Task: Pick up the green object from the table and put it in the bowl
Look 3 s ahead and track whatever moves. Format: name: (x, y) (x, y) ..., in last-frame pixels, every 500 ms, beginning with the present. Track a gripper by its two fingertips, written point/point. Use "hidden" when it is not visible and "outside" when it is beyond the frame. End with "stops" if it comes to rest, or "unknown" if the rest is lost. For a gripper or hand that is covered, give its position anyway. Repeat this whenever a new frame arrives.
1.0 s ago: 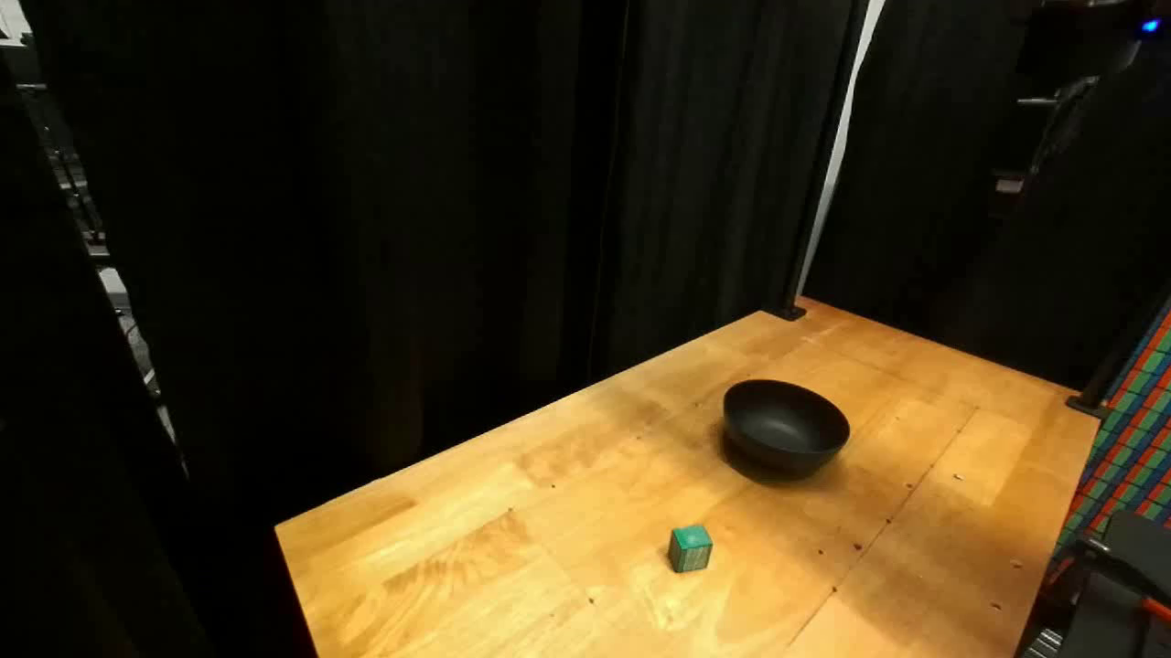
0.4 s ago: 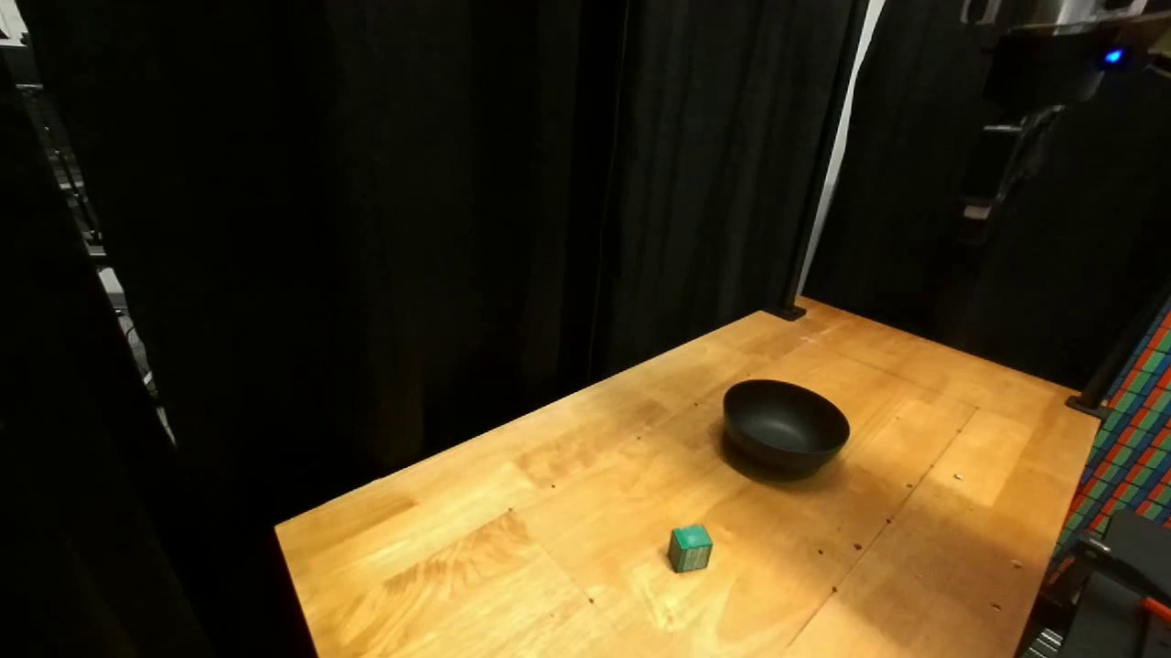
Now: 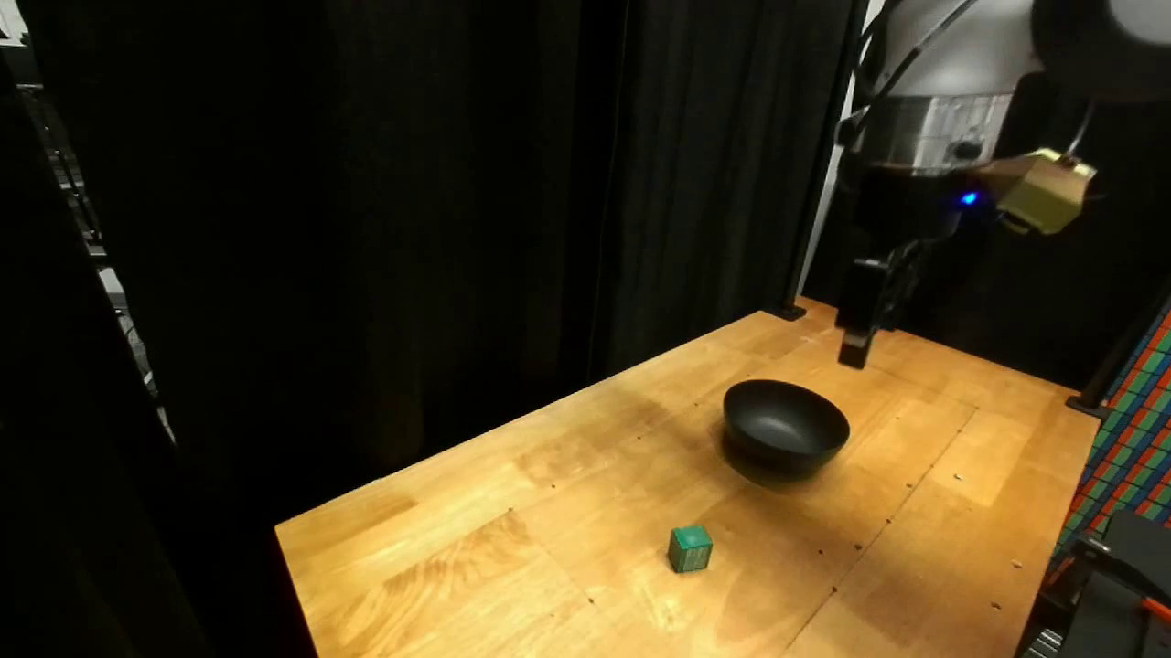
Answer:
green cube: (690, 548) (690, 548) (690, 548) (690, 547) (712, 505) (739, 453) (756, 422)
gripper: (883, 327)/(853, 362) (778, 456)/(748, 503) (717, 521)/(688, 574) (691, 537)/(671, 572) (698, 480)/(688, 495) (749, 338)/(738, 350) (787, 311)/(760, 339)

